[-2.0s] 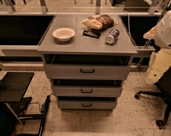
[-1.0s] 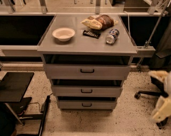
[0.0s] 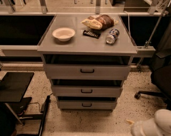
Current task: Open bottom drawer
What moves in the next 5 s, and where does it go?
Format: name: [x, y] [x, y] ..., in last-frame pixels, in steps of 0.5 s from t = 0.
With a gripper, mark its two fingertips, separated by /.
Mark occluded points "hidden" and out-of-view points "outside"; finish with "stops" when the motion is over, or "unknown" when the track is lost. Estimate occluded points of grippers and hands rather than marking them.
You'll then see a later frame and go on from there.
robot gripper: [126, 121]/[125, 135] [121, 120]/[117, 135] [116, 120]/[110, 135] [107, 116]/[99, 135] [91, 105]/[80, 133] [92, 104]/[80, 131] [96, 100]/[83, 125] [102, 96]/[86, 116] [103, 95]/[88, 114] [103, 99]/[88, 118] [104, 103]/[89, 121]

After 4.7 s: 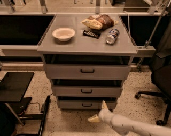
robot gripper: [103, 101]/[88, 120] [104, 104]/[89, 122] [105, 108]/[89, 124] [106, 109]/[91, 124] [109, 106]/[94, 121] [109, 106]/[94, 121] [109, 101]/[95, 118] [108, 97]/[96, 114] [108, 97]/[96, 115] [109, 99]/[96, 116] [108, 99]/[96, 116]

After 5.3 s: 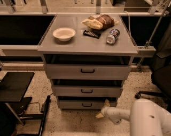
robot gripper: [107, 99]/[96, 117] [108, 99]/[97, 116] [107, 98]/[97, 116] [107, 98]/[97, 115] [107, 98]/[98, 114] [107, 98]/[99, 109] [107, 99]/[101, 108] [107, 99]/[101, 108] [107, 100]/[101, 109] [106, 101]/[101, 110] [107, 102]/[102, 111]

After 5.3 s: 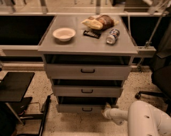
gray drawer with black handle: [87, 104] [87, 105] [87, 105] [87, 106] [87, 106] [87, 107] [87, 107] [87, 107] [87, 109] stops
robot gripper: [107, 103]/[102, 111] [107, 103]/[102, 112] [106, 104]/[102, 113] [106, 105]/[102, 114] [107, 106]/[102, 114] [107, 107]/[102, 115] [107, 107]/[103, 116] [107, 109]/[103, 117] [107, 111]/[103, 120] [107, 111]/[103, 120] [107, 113]/[103, 121]

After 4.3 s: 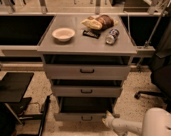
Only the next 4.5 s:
gray drawer with black handle: [87, 109] [87, 109] [87, 110] [87, 111] [87, 111] [87, 111] stops
robot gripper: [107, 111]/[103, 119] [107, 112]/[103, 120] [108, 114]/[103, 122] [108, 115]/[103, 123] [108, 116]/[103, 124] [108, 116]/[103, 124] [108, 117]/[103, 125] [108, 118]/[103, 126] stops

